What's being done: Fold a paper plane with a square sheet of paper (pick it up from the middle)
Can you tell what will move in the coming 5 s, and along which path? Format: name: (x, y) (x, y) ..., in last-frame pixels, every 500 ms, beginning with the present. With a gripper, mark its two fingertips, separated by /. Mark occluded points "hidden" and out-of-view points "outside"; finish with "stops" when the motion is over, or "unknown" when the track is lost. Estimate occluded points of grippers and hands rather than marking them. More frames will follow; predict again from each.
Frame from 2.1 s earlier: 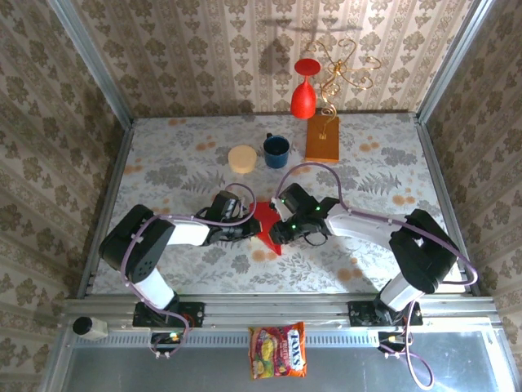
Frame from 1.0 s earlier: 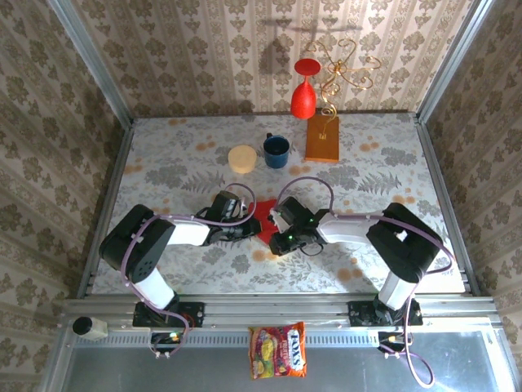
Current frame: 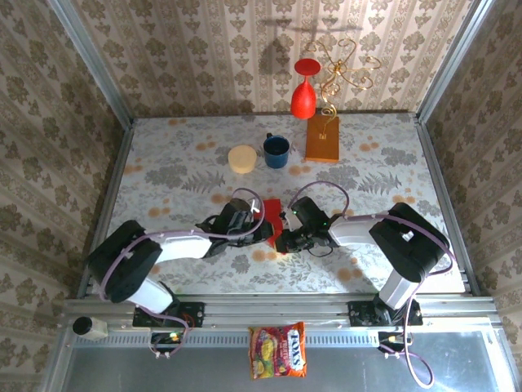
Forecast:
robot's left gripper: (273, 230)/(273, 230) (274, 234)/(274, 234) (262, 224)/(263, 224) (247, 220)/(247, 220) (269, 226)/(269, 226) (270, 224)/(270, 224) (270, 224)/(270, 224) (270, 222)/(270, 222) (269, 221)/(270, 221) (266, 221)/(266, 221) (263, 234)/(263, 234)
robot's right gripper: (277, 249)/(277, 249) (278, 249)/(278, 249) (278, 250)/(278, 250) (278, 250)/(278, 250) (278, 250)/(278, 250) (280, 251)/(280, 251) (284, 254)/(284, 254) (289, 251)/(289, 251) (280, 251)/(280, 251) (296, 252)/(296, 252) (277, 233)/(277, 233)

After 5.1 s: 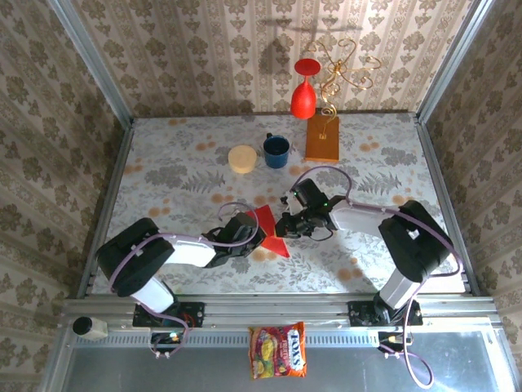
red folded paper: (266, 229) (264, 229) (263, 229) (263, 229) (262, 228) (262, 228) (261, 228) (261, 228) (261, 228) (258, 228) (253, 229)
robot's left gripper: (263, 234)/(263, 234) (254, 233)/(258, 230) (241, 240)/(251, 234) (247, 240)/(254, 235) (250, 234)/(255, 231) (247, 241)/(252, 238) (246, 240)/(251, 238) (246, 236)/(249, 234) (247, 234)/(247, 234) (249, 232)/(249, 232) (244, 234)/(244, 234)
robot's right gripper: (276, 236)/(276, 236) (277, 241)/(277, 241) (277, 241)/(277, 241) (277, 241)/(277, 241) (277, 241)/(277, 241) (277, 241)/(277, 241) (277, 240)/(277, 240) (277, 240)/(277, 240) (277, 240)/(277, 240) (277, 233)/(283, 233) (267, 255)/(278, 247)

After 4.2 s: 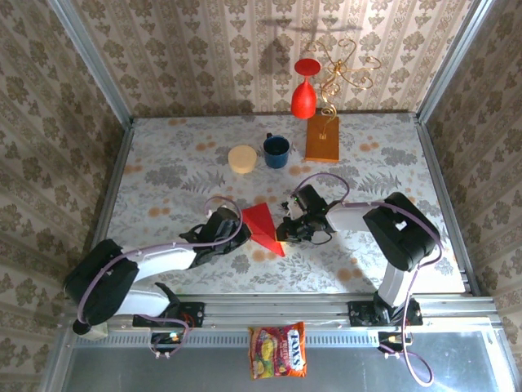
red folded paper: (261, 228) (256, 228) (251, 229) (248, 230) (247, 231) (247, 232) (247, 231) (248, 232) (256, 230) (264, 227) (269, 226)
robot's left gripper: (248, 230)/(248, 230) (248, 235)/(248, 234) (242, 235)/(243, 235) (241, 237)/(241, 237) (240, 240)/(240, 239) (240, 239)/(240, 239) (239, 239)/(240, 239) (240, 239)/(240, 239) (238, 228)/(240, 225) (246, 227)/(246, 227) (268, 223)/(269, 223)
robot's right gripper: (277, 240)/(278, 240) (272, 243)/(280, 240) (263, 254)/(274, 245) (263, 255)/(273, 245) (266, 252)/(272, 247) (271, 255)/(276, 250) (269, 254)/(275, 248) (271, 251)/(271, 251) (279, 249)/(279, 249) stops

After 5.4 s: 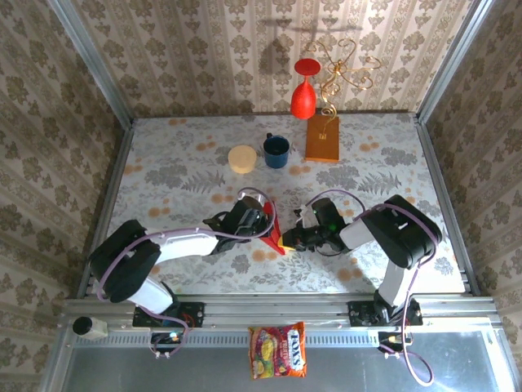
robot's right gripper: (280, 246)/(280, 246) (281, 246)/(281, 246) (281, 245)/(281, 245) (281, 245)/(281, 245) (284, 239)/(288, 242) (284, 234)/(288, 236) (281, 243)/(285, 245) stops

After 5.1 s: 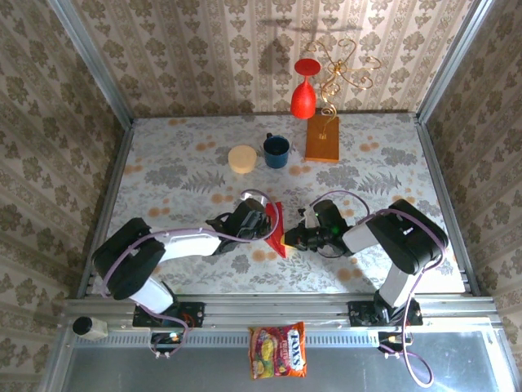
robot's left gripper: (268, 221)/(268, 221) (269, 222)/(269, 222) (274, 219)/(274, 219) (276, 217)/(276, 217) (277, 216)/(278, 216) (277, 217)/(277, 217) (277, 217)/(277, 217) (276, 216)/(276, 216) (276, 216)/(276, 216) (275, 215)/(275, 215) (271, 215)/(271, 215)
robot's right gripper: (282, 244)/(282, 244) (282, 244)/(282, 244) (282, 244)/(282, 244) (282, 244)/(282, 244) (282, 244)/(282, 244) (287, 240)/(291, 242) (278, 234)/(278, 235) (277, 243)/(277, 243) (281, 252)/(281, 252) (284, 260)/(284, 260) (291, 249)/(291, 249)

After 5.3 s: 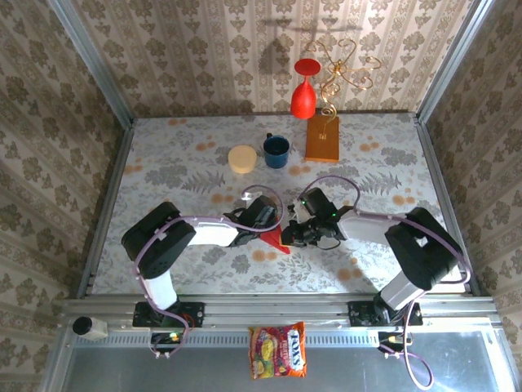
red folded paper: (270, 228) (271, 228) (271, 228) (272, 227) (267, 222) (262, 216) (263, 218) (267, 225) (268, 229) (265, 228) (263, 226)
robot's left gripper: (268, 218)/(268, 218) (266, 218)/(266, 218) (273, 226)/(274, 226) (276, 230)/(276, 230) (266, 220)/(266, 220) (257, 208)/(257, 208) (264, 220)/(264, 220) (264, 226)/(264, 226) (260, 222)/(260, 222) (253, 216)/(253, 216) (243, 209)/(243, 209)

